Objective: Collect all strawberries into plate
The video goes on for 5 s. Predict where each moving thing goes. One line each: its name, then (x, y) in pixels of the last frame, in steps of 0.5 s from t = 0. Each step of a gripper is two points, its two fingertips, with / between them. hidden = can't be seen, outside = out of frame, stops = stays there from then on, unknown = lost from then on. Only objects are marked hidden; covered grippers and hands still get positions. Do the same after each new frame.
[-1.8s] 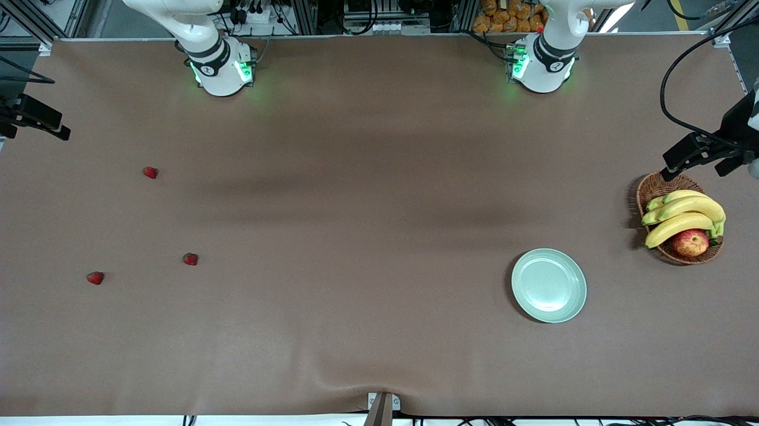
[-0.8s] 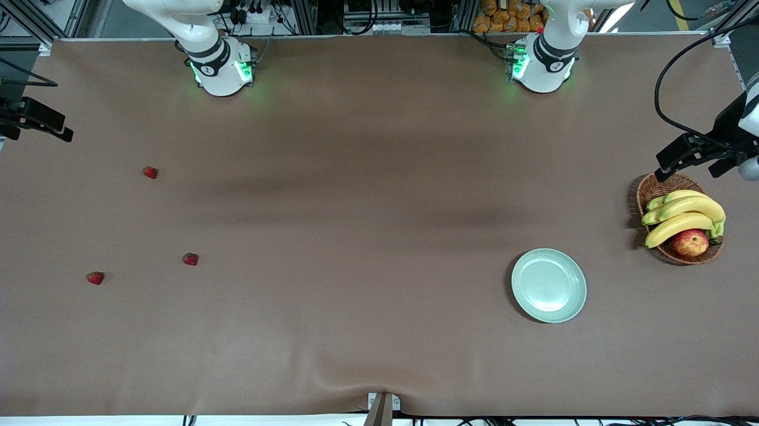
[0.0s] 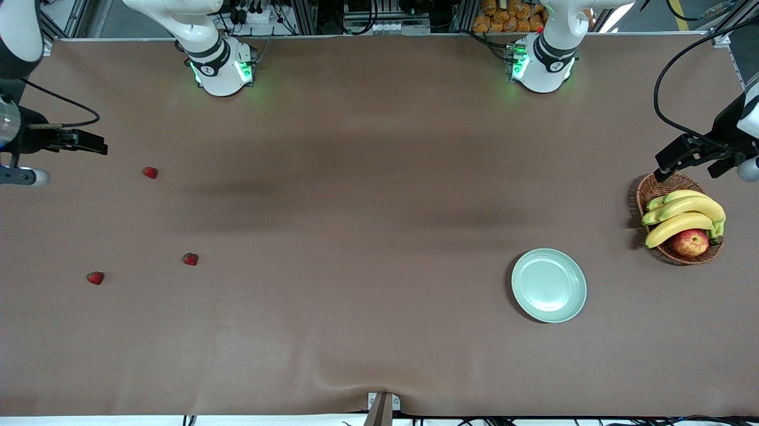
red strawberry: (151, 173) (151, 173) (151, 173) (151, 173) (151, 173) (151, 173) (150, 174) (147, 175) (138, 189) (162, 219) hidden
robot's right gripper: (62, 148)/(106, 150) (96, 155)/(132, 157) (99, 173)/(130, 168) (113, 180)/(142, 171) (127, 183)/(153, 172) (132, 181)/(156, 170) (136, 178)/(157, 169) (142, 173)/(151, 169) (130, 186)/(139, 181) (148, 223)/(158, 215) (215, 252)/(224, 244)

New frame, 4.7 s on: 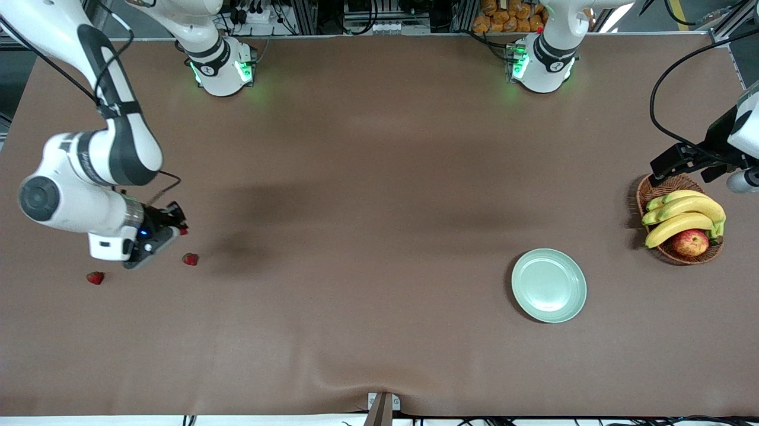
red strawberry: (181, 230) hidden hidden hidden hidden hidden hidden hidden (406, 235) stops
robot's left gripper: (652, 184)/(700, 179) (649, 184)/(698, 180) (649, 185)/(698, 180) (649, 185)/(698, 180) (649, 185)/(698, 180) (649, 186)/(698, 181) (640, 188)/(687, 184) (583, 209)/(626, 209) (518, 235)/(559, 238) (458, 247)/(495, 250) (424, 249)/(459, 253)
robot's right gripper: (174, 233)/(183, 225) (245, 257)/(252, 248) (302, 251)/(309, 241) (361, 246)/(366, 235) (394, 239)/(399, 229) (402, 241)/(409, 227) (388, 257)/(402, 229) (307, 276)/(327, 248) (215, 272)/(239, 247) (180, 262)/(205, 238) (177, 266)/(200, 242)

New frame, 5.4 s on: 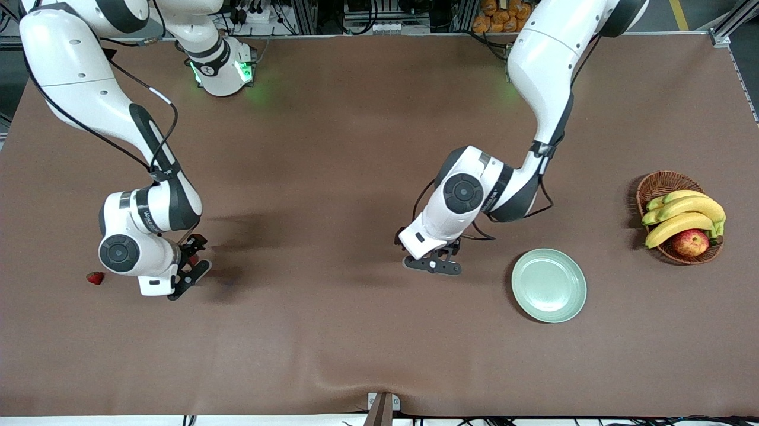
red strawberry: (190, 259) (190, 259) (190, 259) (190, 259) hidden hidden hidden hidden (272, 238) hidden hidden
robot's left gripper: (406, 247)/(439, 252) (400, 243)/(432, 248) (388, 233)/(418, 237) (392, 233)/(418, 236) (393, 234)/(418, 237) (396, 235)/(415, 237) (399, 235)/(412, 237) (403, 240)/(416, 241) (455, 268)/(469, 270) (507, 284)/(521, 286) (546, 285)/(560, 287)
robot's right gripper: (177, 271)/(200, 248) (176, 273)/(200, 250) (176, 273)/(199, 250) (182, 267)/(192, 256) (182, 268)/(189, 260) (200, 260)/(207, 250) (224, 254)/(229, 243) (239, 249)/(243, 238) (291, 239)/(293, 227) (357, 227)/(358, 215) (401, 214)/(404, 204)

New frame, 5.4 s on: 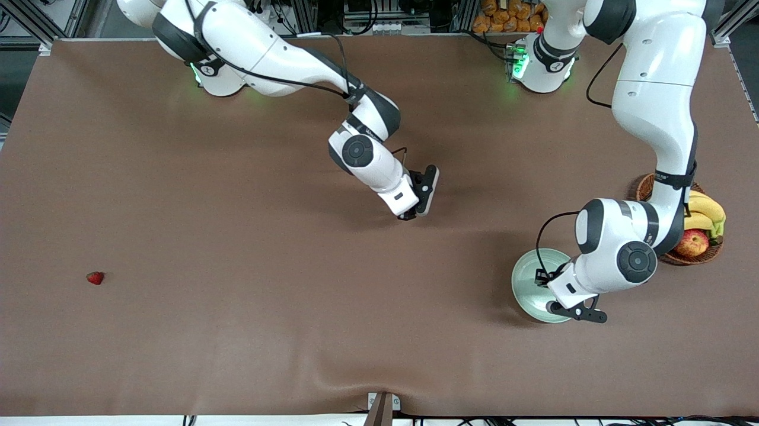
robot's left gripper: (541, 282)/(557, 285) (535, 281)/(564, 287) (536, 283)/(566, 289) (517, 284)/(551, 289) (464, 259)/(498, 262) (422, 234)/(454, 236) (422, 221)/(451, 222) (423, 212)/(448, 214) (424, 211)/(446, 213) (425, 210)/(445, 212) (430, 211)/(440, 212)
robot's right gripper: (421, 211)/(423, 201) (431, 213)/(434, 204) (423, 229)/(433, 202) (372, 233)/(386, 202) (292, 238)/(313, 208) (233, 249)/(258, 225) (126, 253)/(156, 239) (64, 266)/(98, 258) (74, 281)/(108, 273) stops

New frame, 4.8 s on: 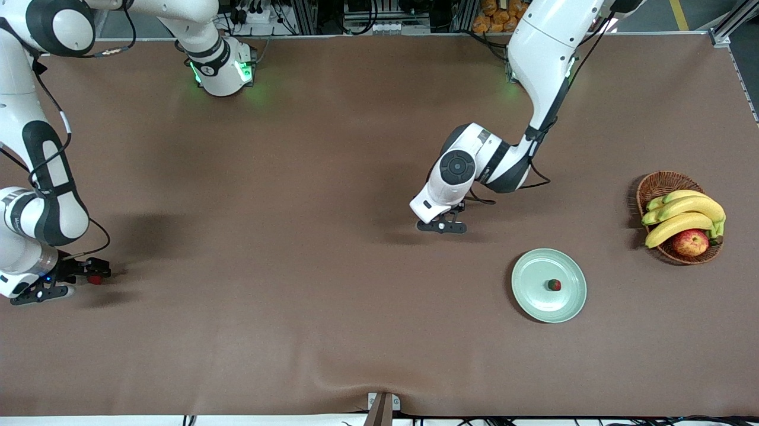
red strawberry: (95, 278) (95, 278) (111, 288) (141, 301) (214, 299) (307, 284) (372, 273) (389, 267) stops
robot's left gripper: (429, 211)/(442, 212) (430, 213)/(441, 214) (450, 233)/(462, 234) (526, 263)/(538, 266) (544, 276)/(556, 279) (539, 277)/(556, 281) (533, 277)/(565, 285) (531, 279)/(565, 288) (512, 276)/(545, 285) (479, 268)/(513, 276) (434, 257)/(468, 266)
robot's right gripper: (75, 280)/(107, 273) (80, 279)/(105, 273) (91, 281)/(102, 278) (126, 305)/(137, 298) (206, 307)/(213, 297) (311, 291)/(316, 280) (370, 279)/(374, 268) (388, 275)/(392, 261) (377, 291)/(387, 261) (319, 316)/(336, 286) (249, 309)/(272, 280)

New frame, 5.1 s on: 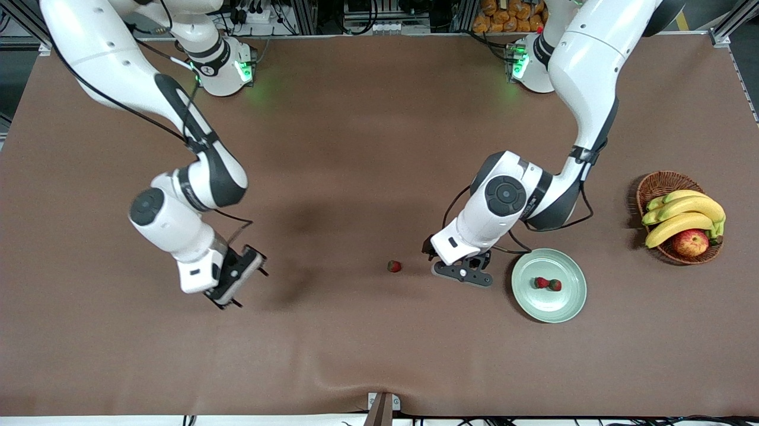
robot's left gripper: (432, 257)/(465, 266) (413, 260)/(446, 270) (393, 260)/(423, 271) (383, 263)/(410, 274) (381, 264)/(402, 274) (380, 263)/(398, 272) (382, 265)/(397, 272) (384, 265)/(398, 272) (387, 268)/(396, 273) (403, 281)/(413, 285) (454, 304)/(465, 309)
robot's right gripper: (238, 304)/(262, 275) (158, 265)/(189, 240) (126, 229)/(164, 210) (101, 185)/(143, 179) (82, 146)/(126, 146) (66, 140)/(112, 141) (53, 135)/(99, 140) (33, 143)/(80, 147) stops

